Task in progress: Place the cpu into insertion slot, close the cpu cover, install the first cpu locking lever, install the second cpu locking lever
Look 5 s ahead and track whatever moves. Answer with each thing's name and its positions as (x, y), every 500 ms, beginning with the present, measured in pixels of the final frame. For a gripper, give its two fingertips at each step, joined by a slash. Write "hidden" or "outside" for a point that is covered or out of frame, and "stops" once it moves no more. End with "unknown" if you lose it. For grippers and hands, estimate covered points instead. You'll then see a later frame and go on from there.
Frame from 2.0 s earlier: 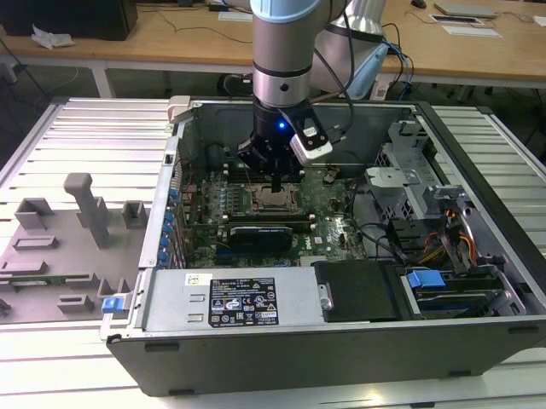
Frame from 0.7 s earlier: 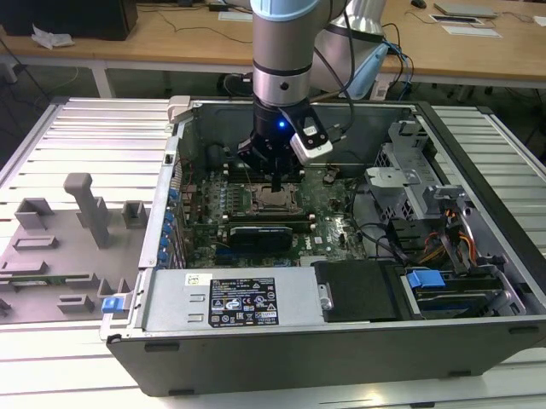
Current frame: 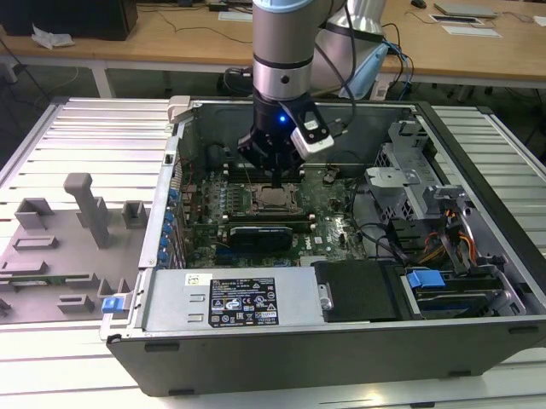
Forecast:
gripper: (277, 185)/(276, 185) (277, 183)/(277, 183) (277, 180)/(277, 180) (277, 178)/(277, 178) (277, 178)/(276, 178) (272, 177)/(271, 177) (265, 177)/(265, 177) (258, 177)/(258, 177) (249, 177)/(249, 177) (245, 176)/(245, 176) (242, 175)/(242, 175)

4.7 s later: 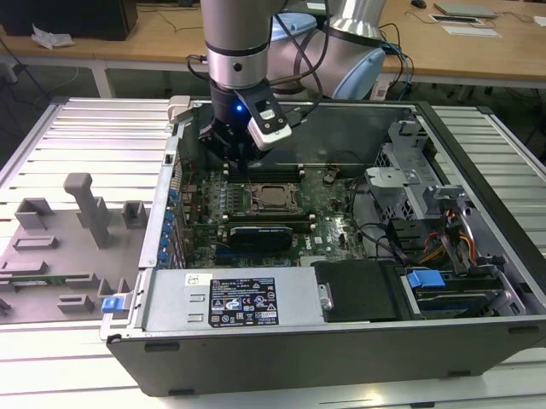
wire cpu locking lever: (246, 170) (246, 170) (246, 170) (246, 170) (246, 170) (246, 170) (246, 170) (246, 170) (247, 169) (252, 169) (261, 173)
gripper: (243, 176)/(243, 176) (242, 175)/(242, 175) (241, 176)/(240, 176) (240, 177)/(239, 177) (238, 176)/(238, 176) (237, 171)/(236, 171) (235, 166)/(235, 166) (235, 163)/(234, 163) (239, 164)/(239, 164) (247, 164)/(247, 164) (255, 165)/(255, 165)

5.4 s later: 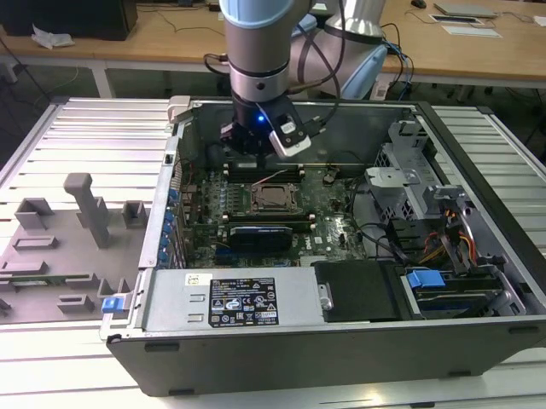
gripper: (262, 165)/(262, 165) (267, 165)/(267, 165) (270, 165)/(269, 165) (276, 166)/(276, 166) (279, 166)/(279, 166) (281, 168)/(280, 168) stops

